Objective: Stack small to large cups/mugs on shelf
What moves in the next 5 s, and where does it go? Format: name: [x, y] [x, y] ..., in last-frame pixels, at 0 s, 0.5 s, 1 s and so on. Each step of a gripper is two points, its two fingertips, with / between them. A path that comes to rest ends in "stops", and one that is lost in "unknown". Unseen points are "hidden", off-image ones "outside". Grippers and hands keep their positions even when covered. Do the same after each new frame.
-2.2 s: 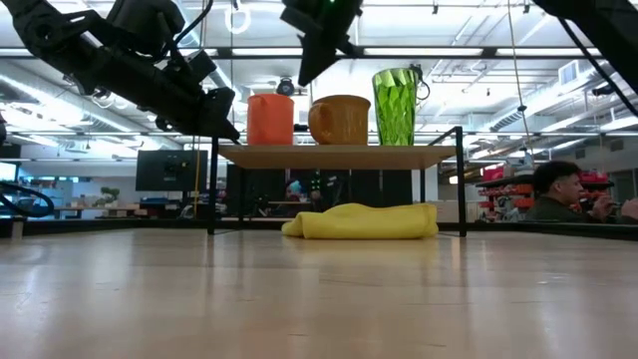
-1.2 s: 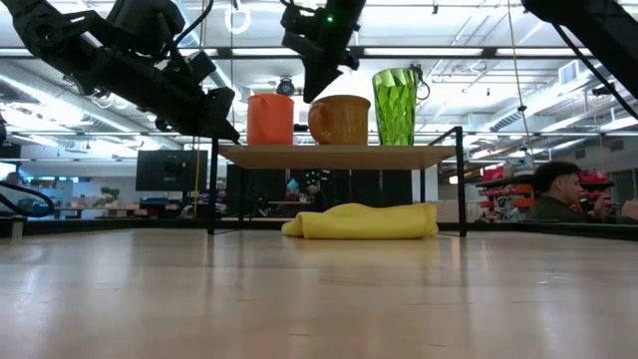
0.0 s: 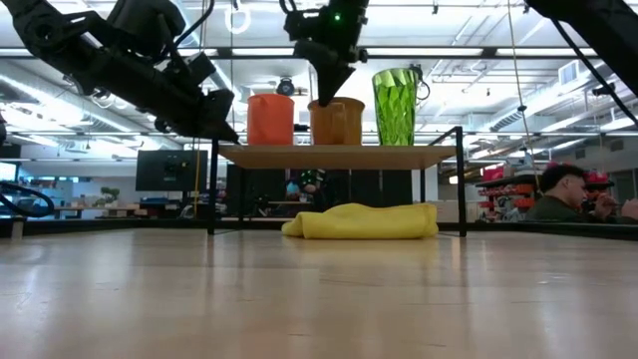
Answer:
robot's left gripper: [235, 137]/[237, 137] [234, 139]/[237, 139] [240, 132]/[242, 132] [245, 122]/[246, 122] [245, 122]/[246, 120] [260, 115]/[262, 114] [260, 121]/[261, 120] [265, 112]/[267, 110] [273, 102]/[273, 100] [234, 27]/[233, 24] [206, 63]/[205, 59]
robot's right gripper: [323, 105]/[323, 105] [334, 42]/[335, 42] [416, 12]/[417, 12] [482, 33]/[482, 34] [499, 43]/[499, 44] [508, 53]/[508, 54] [505, 50]/[505, 51] [505, 50]/[505, 51] [507, 49]/[507, 51] [547, 4]/[546, 6] outside

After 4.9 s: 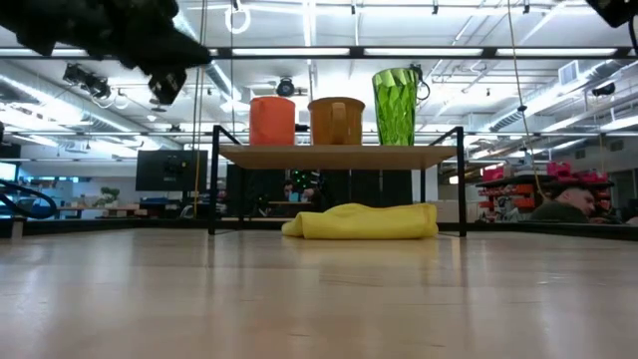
robot's left gripper: [213, 56]/[211, 52] outside outside [188, 7]/[185, 3] [169, 1]/outside [158, 1]/outside [154, 15]/[151, 11] [153, 15]/[149, 10] [153, 16]/[149, 11] [149, 12]/[146, 9] [148, 12]/[145, 9]
robot's right gripper: outside/[555, 0] outside outside outside outside outside outside outside outside outside outside

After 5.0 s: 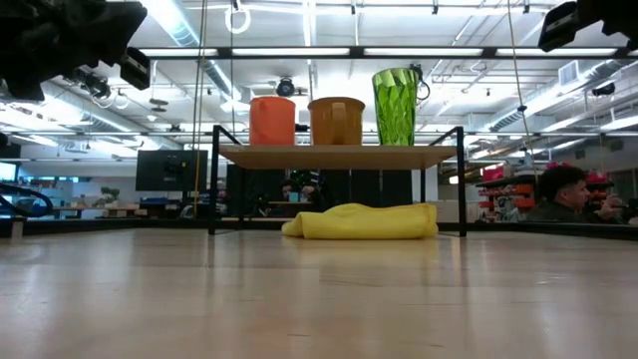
robot's left gripper: [148, 12]/[145, 9] outside outside outside [145, 22]/[142, 20] [171, 64]/[170, 61] [172, 73]/[171, 71] [174, 92]/[173, 90] [174, 101]/[174, 99] [175, 109]/[174, 107] [175, 109]/[174, 108]
robot's right gripper: outside outside outside outside outside [508, 28]/[508, 29] [517, 31]/[515, 32] [515, 46]/[513, 47] [514, 48]/[512, 49] [514, 48]/[512, 49] [514, 68]/[512, 69]

